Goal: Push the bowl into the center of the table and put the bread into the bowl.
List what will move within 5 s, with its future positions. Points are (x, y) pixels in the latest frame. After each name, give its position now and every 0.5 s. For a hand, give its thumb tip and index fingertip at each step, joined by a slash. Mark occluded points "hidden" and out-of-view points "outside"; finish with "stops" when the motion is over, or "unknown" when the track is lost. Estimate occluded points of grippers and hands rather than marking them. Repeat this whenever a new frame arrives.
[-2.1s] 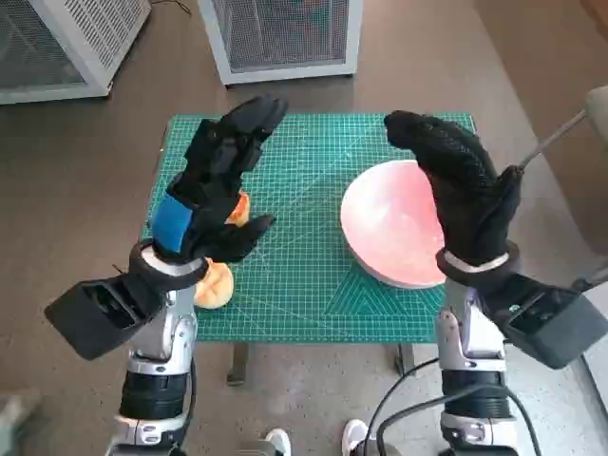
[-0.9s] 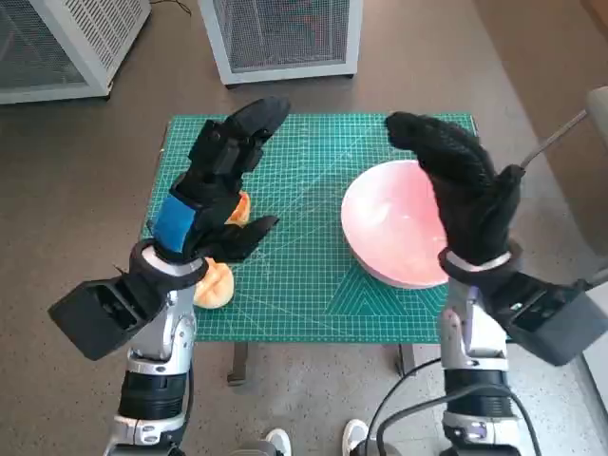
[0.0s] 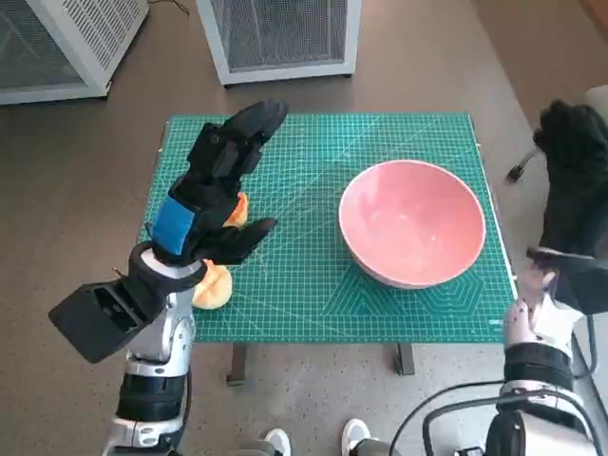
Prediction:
pink bowl: (412, 224) (412, 224) (404, 225) (384, 227) (359, 228) (335, 229) stops
left robot hand: (275, 221)/(285, 107) (274, 221)/(283, 107) (271, 222)/(280, 109) (262, 223)/(269, 112) (249, 225)/(253, 115) (237, 227)/(238, 118) (237, 227)/(235, 117) (234, 227)/(230, 116) (208, 203)/(197, 97) (199, 201)/(193, 98) (192, 211)/(203, 125)
right robot hand: (606, 158)/(557, 105) (606, 184)/(549, 153) (550, 188)/(504, 173) (514, 180)/(469, 169) (489, 166)/(443, 157) (464, 152)/(417, 145) (466, 149)/(418, 141) (498, 125)/(446, 109) (543, 136)/(449, 89) (547, 172)/(422, 115) (542, 189)/(404, 131)

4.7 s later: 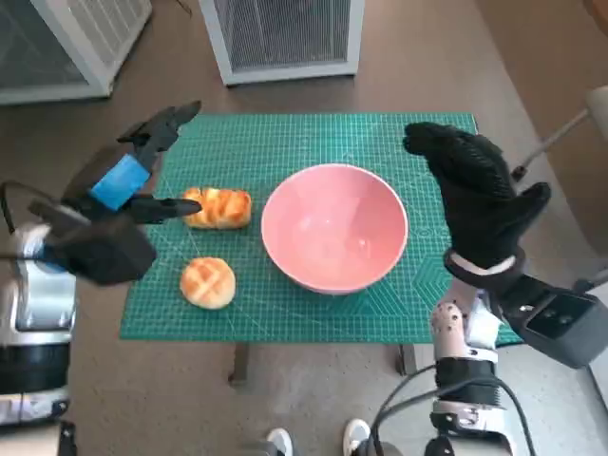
oblong golden bread: (216, 208) (216, 208) (216, 208) (216, 208) (217, 209) (216, 202) (214, 191) (212, 180) (239, 189) (274, 202) (309, 216)
left robot hand: (199, 206)/(199, 105) (188, 215)/(206, 138) (192, 221)/(218, 146) (197, 226)/(230, 156) (210, 229)/(238, 176) (213, 224)/(240, 178) (211, 215)/(239, 167) (209, 205)/(238, 157) (234, 213)/(267, 167) (265, 224)/(305, 182) (296, 236)/(342, 197)
right robot hand: (545, 188)/(409, 128) (540, 189)/(401, 133) (536, 189)/(398, 133) (530, 188)/(394, 134) (517, 190)/(385, 138) (512, 190)/(380, 140) (511, 191)/(379, 141) (510, 191)/(378, 142) (511, 193)/(379, 144) (512, 196)/(380, 146) (513, 199)/(381, 149)

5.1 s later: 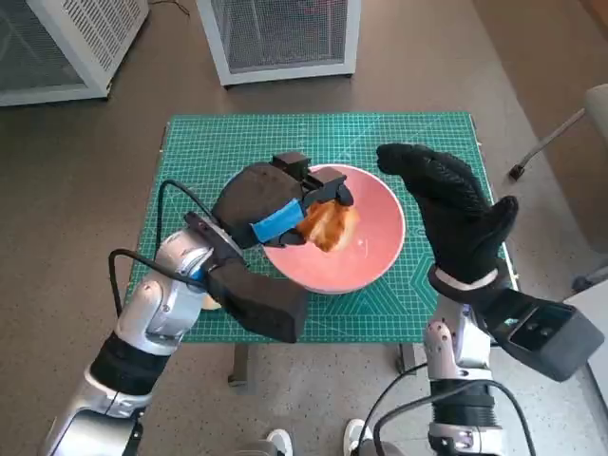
oblong golden bread: (315, 219) (328, 225) (338, 231) (335, 236) stops
round bread bun: (206, 283) (206, 283) (206, 283) (206, 283) (206, 283) (206, 283) (206, 283) (206, 283) (207, 281) (207, 274) (201, 270)
left robot hand: (302, 238)/(350, 200) (301, 251)/(352, 193) (290, 262)/(342, 186) (243, 269)/(287, 179) (204, 280)/(241, 179) (195, 304)/(232, 206) (194, 310)/(239, 224) (194, 313)/(250, 238) (198, 309)/(242, 245) (202, 300)/(232, 244) (198, 294)/(229, 250)
right robot hand: (513, 199)/(381, 149) (512, 201)/(380, 150) (512, 202)/(380, 151) (513, 203)/(381, 152) (513, 203)/(381, 152) (514, 203)/(380, 154) (523, 202)/(385, 155) (535, 200)/(392, 156) (543, 200)/(397, 156) stops

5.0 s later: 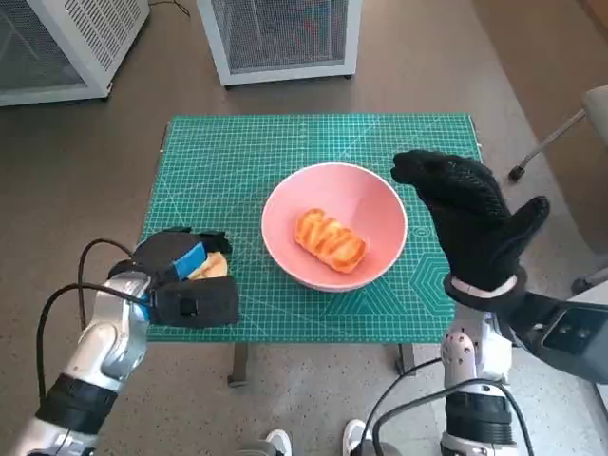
round bread bun: (201, 270) (201, 257) (216, 219) (269, 214) (322, 208) (345, 207) (349, 210) (352, 213) stops
left robot hand: (198, 294)/(229, 250) (197, 279)/(231, 237) (215, 247)/(246, 194) (265, 240)/(301, 190) (315, 234)/(356, 187) (331, 229)/(366, 173) (324, 226)/(346, 153) (316, 223)/(326, 133) (311, 212)/(300, 105) (306, 211)/(294, 103) (297, 215)/(301, 99)
right robot hand: (544, 200)/(397, 158) (542, 199)/(396, 158) (541, 199)/(396, 159) (543, 201)/(398, 159) (544, 202)/(399, 159) (545, 202)/(402, 157) (547, 200)/(406, 153) (548, 199)/(410, 150) (546, 192)/(412, 138) (554, 183)/(415, 123) (561, 169)/(413, 104)

